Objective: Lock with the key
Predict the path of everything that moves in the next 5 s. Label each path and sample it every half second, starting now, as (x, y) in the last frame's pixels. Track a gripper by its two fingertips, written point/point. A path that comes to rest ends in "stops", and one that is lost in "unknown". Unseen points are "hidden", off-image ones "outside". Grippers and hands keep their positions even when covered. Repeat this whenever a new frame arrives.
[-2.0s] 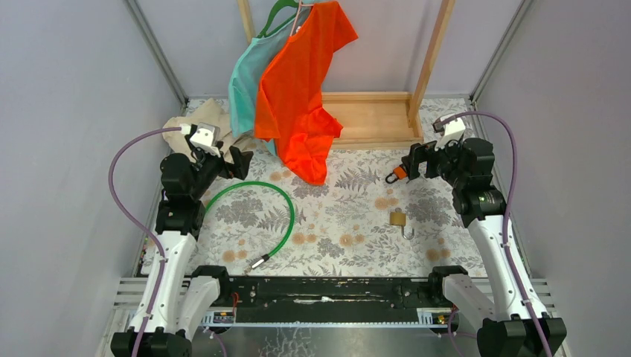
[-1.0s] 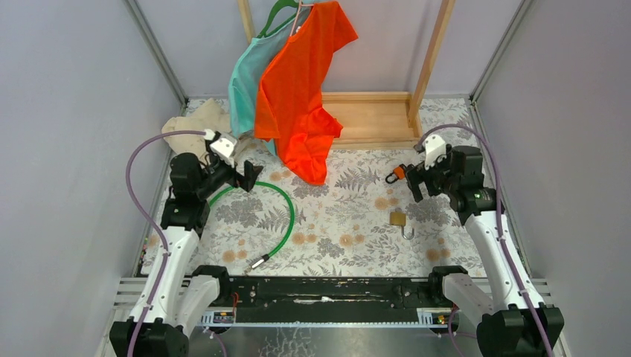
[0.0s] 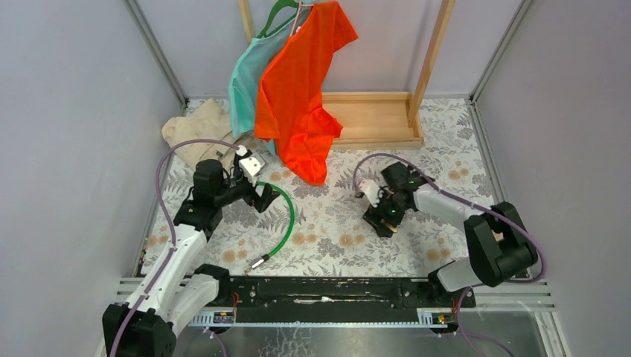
brass padlock: (390, 226) (389, 228) hidden hidden (372, 228) (373, 228) hidden hidden (341, 183) (343, 192) (343, 192)
robot's left gripper: (263, 171)/(281, 192) (263, 171)/(280, 193) (264, 173)/(281, 195) (266, 174)/(282, 196) (298, 181)/(307, 207) (360, 206)/(353, 232) (371, 222)/(362, 240) (356, 225)/(351, 237) (337, 176)/(338, 191) (343, 187)/(343, 201) (342, 188)/(342, 202)
robot's right gripper: (379, 235)/(387, 217) (375, 235)/(382, 215) (386, 234)/(396, 214) (384, 248)/(391, 229) (373, 234)/(382, 214) (396, 196)/(415, 187) (401, 194)/(421, 187) (397, 194)/(416, 187) (368, 189)/(376, 173) (360, 189)/(362, 174) (357, 190)/(357, 188)

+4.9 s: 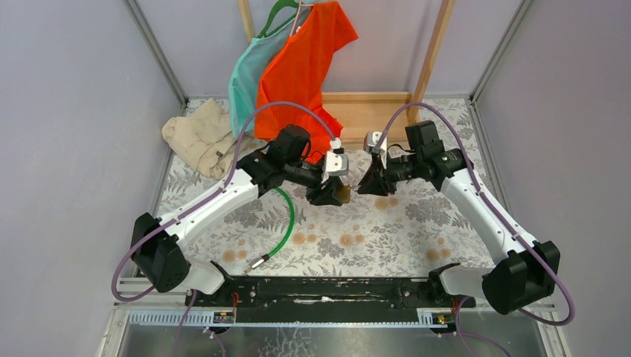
robot's left gripper: (343, 188)/(343, 202) (340, 177)/(342, 198) (336, 172)/(340, 197) (340, 180)/(341, 194) (341, 187)/(341, 190) (340, 187)/(340, 190) (339, 188)/(339, 192) (339, 188)/(339, 192) (338, 192)/(338, 196) stops
robot's right gripper: (357, 191)/(358, 186) (355, 183)/(355, 183) (355, 185)/(355, 185) (354, 180)/(354, 180) (354, 181)/(354, 181) (357, 189)/(360, 173) (359, 188)/(361, 179) (359, 183)/(359, 183) (355, 187)/(355, 187) (353, 190)/(353, 190) (351, 191)/(351, 191)

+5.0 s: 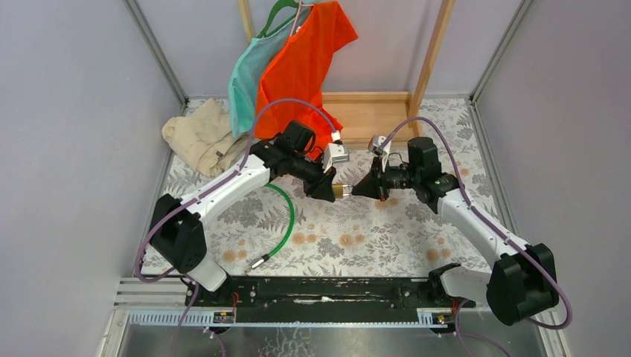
brass padlock: (338, 190) (337, 191) (334, 195) (332, 199) (329, 200) (329, 201) (344, 186) (346, 188) (350, 190) stops
robot's left gripper: (336, 196)/(336, 199) (334, 196)/(335, 199) (330, 201)/(331, 204) (328, 204)/(329, 207) (325, 206)/(326, 209) (325, 206)/(326, 209) (343, 189)/(343, 193) (344, 191)/(344, 195) (341, 175)/(341, 198) (340, 186)/(340, 194) (341, 192)/(341, 192)
robot's right gripper: (351, 191)/(351, 191) (347, 191)/(347, 191) (343, 196)/(343, 196) (340, 199)/(340, 199) (337, 202)/(337, 202) (338, 204)/(338, 203) (351, 197)/(351, 188) (352, 191)/(353, 191) (359, 192)/(359, 191) stops

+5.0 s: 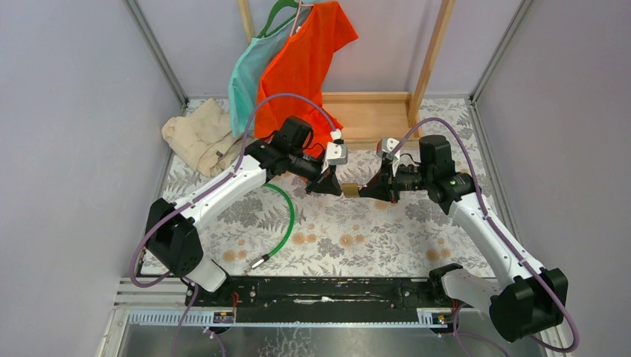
brass padlock: (352, 190) (360, 184) (365, 179) (352, 188) (338, 195) (340, 193) (344, 192) hidden hidden (344, 190) (344, 190)
small silver key: (342, 190) (332, 183) hidden hidden hidden hidden hidden hidden hidden hidden (337, 209)
robot's left gripper: (341, 192)/(341, 192) (329, 187)/(329, 187) (325, 195)/(325, 195) (325, 198)/(325, 198) (326, 202)/(326, 202) (330, 204)/(330, 204) (331, 208)/(331, 208) (334, 208)/(335, 210) (334, 195)/(339, 211) (317, 187)/(323, 211) (283, 227)/(287, 244)
robot's right gripper: (360, 192)/(360, 191) (368, 187)/(368, 187) (372, 182)/(372, 182) (353, 195)/(354, 195) (340, 198)/(340, 197) (344, 192)/(347, 191) (357, 187)/(368, 184) (383, 165)/(403, 160) (397, 161)/(420, 159) (399, 162)/(422, 158) (395, 167)/(416, 163)

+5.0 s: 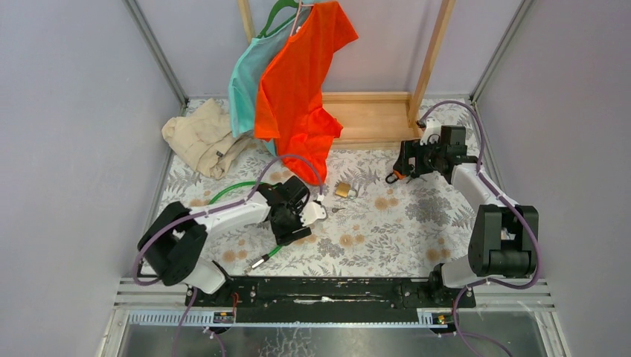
green cable lock: (253, 221) (265, 223) (287, 226) (282, 222) (278, 220) (276, 220) (279, 221) (286, 224) (299, 212) (315, 192) (318, 186)
robot's left gripper: (283, 227)/(288, 244) (289, 244)/(289, 249) (286, 264)/(285, 268) (256, 256)/(254, 259) (254, 228)/(251, 252) (245, 213)/(255, 236) (238, 204)/(256, 222) (233, 204)/(252, 219) (241, 200)/(258, 213) (256, 192)/(272, 200) (266, 193)/(280, 196)
robot's right gripper: (395, 167)/(416, 163) (392, 167)/(413, 163) (392, 168)/(413, 164) (381, 171)/(399, 166) (324, 193)/(336, 181) (298, 198)/(309, 187) (298, 193)/(304, 186) (310, 191)/(310, 191) (333, 166)/(333, 166) (361, 161)/(361, 161) (359, 162)/(359, 162)

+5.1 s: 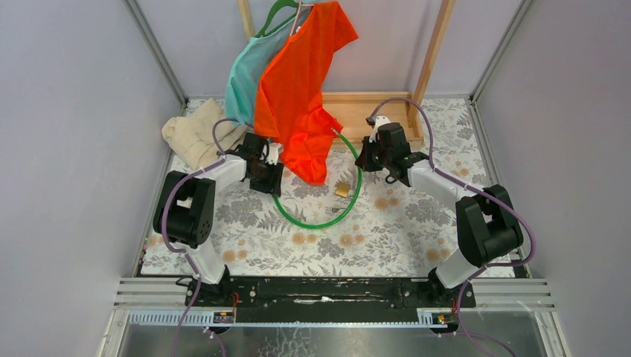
green cable lock: (317, 185) (318, 187) (318, 191) (317, 200) (311, 206) (307, 209) (304, 211) (303, 212) stops
robot's left gripper: (268, 191)/(280, 194) (275, 190)/(283, 192) (279, 188)/(284, 189) stops
robot's right gripper: (358, 162)/(358, 162) (357, 165)/(357, 165) (351, 166)/(351, 166) (346, 181)/(346, 181) (335, 190)/(335, 190) (329, 198)/(329, 198) (326, 199)/(326, 199) (325, 200)/(325, 200) (326, 201)/(326, 201) (324, 200)/(324, 200) (319, 202)/(319, 202)

